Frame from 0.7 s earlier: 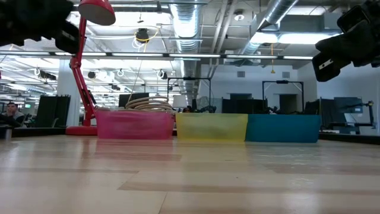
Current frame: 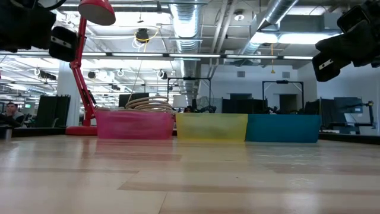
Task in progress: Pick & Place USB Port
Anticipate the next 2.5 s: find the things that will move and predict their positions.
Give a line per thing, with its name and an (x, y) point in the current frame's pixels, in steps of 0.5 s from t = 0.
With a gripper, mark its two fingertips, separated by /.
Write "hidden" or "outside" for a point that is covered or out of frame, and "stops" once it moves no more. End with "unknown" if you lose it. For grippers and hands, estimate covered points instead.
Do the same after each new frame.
robot's left gripper: (54, 16)/(53, 15) (72, 31)/(71, 31) (78, 35)/(77, 35) (79, 40)/(78, 40) (79, 47)/(78, 47) (79, 47)/(78, 47)

